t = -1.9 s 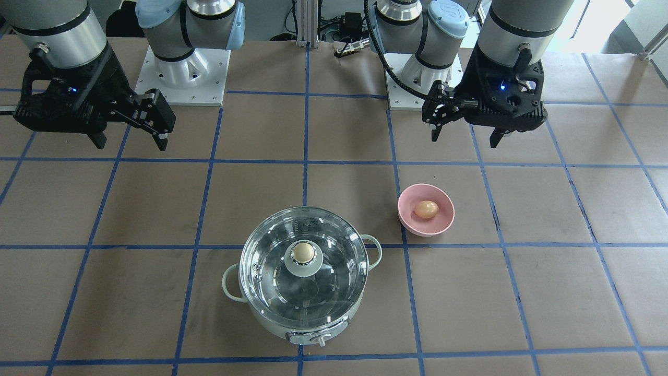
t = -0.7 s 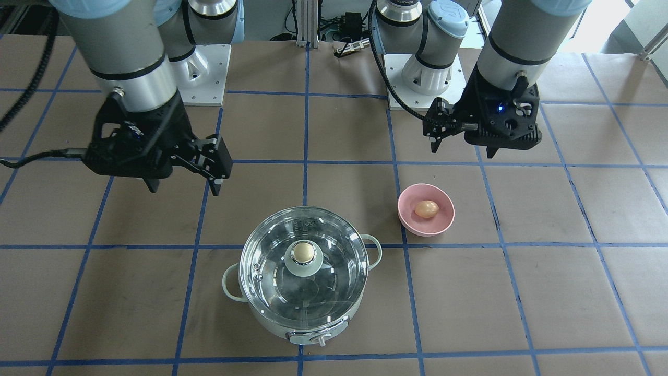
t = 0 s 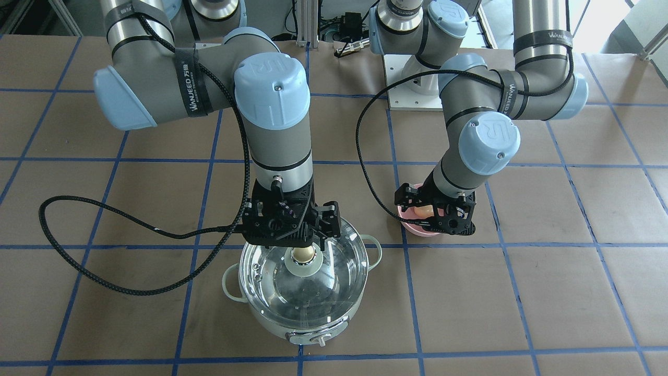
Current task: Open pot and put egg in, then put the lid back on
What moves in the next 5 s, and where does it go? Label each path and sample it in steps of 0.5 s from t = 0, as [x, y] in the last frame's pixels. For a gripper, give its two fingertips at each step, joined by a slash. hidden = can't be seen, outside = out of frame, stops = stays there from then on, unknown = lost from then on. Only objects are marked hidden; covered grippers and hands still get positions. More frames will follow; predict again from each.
glass pot lid: [304, 267] [304, 267] [304, 267] [304, 267] [304, 267] [287, 261] [228, 238] [172, 216] [141, 212] [111, 209] [83, 205]
brown egg: [426, 209] [426, 209] [426, 209] [426, 209] [426, 210] [427, 209] [431, 208] [433, 207] [390, 232] [346, 257] [307, 280]
robot's left gripper: [444, 212]/[405, 208] [451, 215]/[414, 212] [445, 205]/[410, 205] [442, 206]/[408, 206] [438, 207]/[409, 207] [434, 208]/[411, 207] [442, 207]/[417, 206] [445, 205]/[416, 204] [382, 230]/[351, 227] [330, 263]/[300, 257] [321, 282]/[293, 276]
robot's right gripper: [320, 251]/[270, 247] [330, 258]/[282, 256] [325, 259]/[280, 258] [321, 261]/[283, 259] [320, 261]/[285, 260] [313, 261]/[287, 261] [281, 244]/[252, 245] [176, 203]/[143, 202] [112, 195]/[78, 196] [100, 194]/[66, 196] [91, 193]/[57, 195]

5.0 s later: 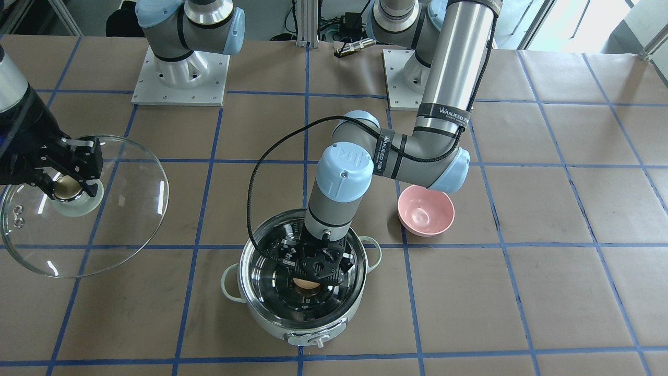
glass pot lid: [83, 206] [84, 203] [109, 203] [135, 203] [170, 207] [222, 219] [259, 234] [297, 249] [304, 256] [304, 261] [305, 265]
robot's left gripper: [321, 282]/[293, 276] [321, 282]/[293, 277] [323, 283]/[285, 275] [328, 249]/[286, 239] [364, 162]/[314, 152] [399, 117]/[347, 110] [460, 108]/[408, 110] [494, 114]/[442, 117] [509, 120]/[457, 120] [509, 124]/[456, 124] [508, 125]/[456, 126]
robot's right gripper: [91, 193]/[57, 195] [91, 190]/[57, 192] [91, 191]/[57, 193] [99, 188]/[65, 190] [183, 196]/[152, 197] [238, 208]/[208, 208] [280, 220]/[251, 221] [312, 238]/[285, 239] [319, 244]/[293, 245] [318, 250]/[292, 251] [319, 254]/[293, 255]

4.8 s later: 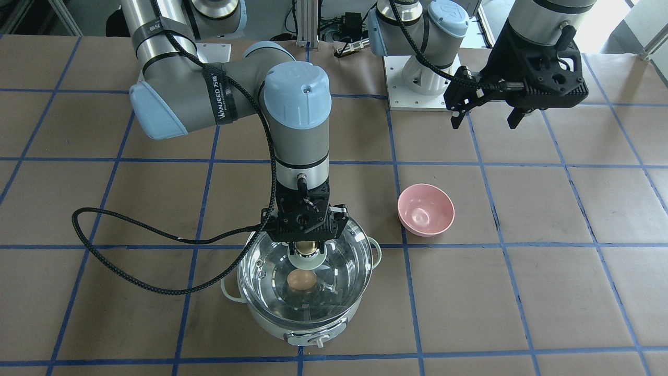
robot's right gripper: [319, 254]/[293, 255] [319, 256]/[293, 257] [315, 258]/[289, 259] [316, 259]/[290, 261] [316, 260]/[291, 261] [314, 261]/[287, 263] [311, 243]/[260, 245] [248, 188]/[193, 183] [196, 150]/[139, 143] [157, 146]/[97, 141] [150, 146]/[91, 141]

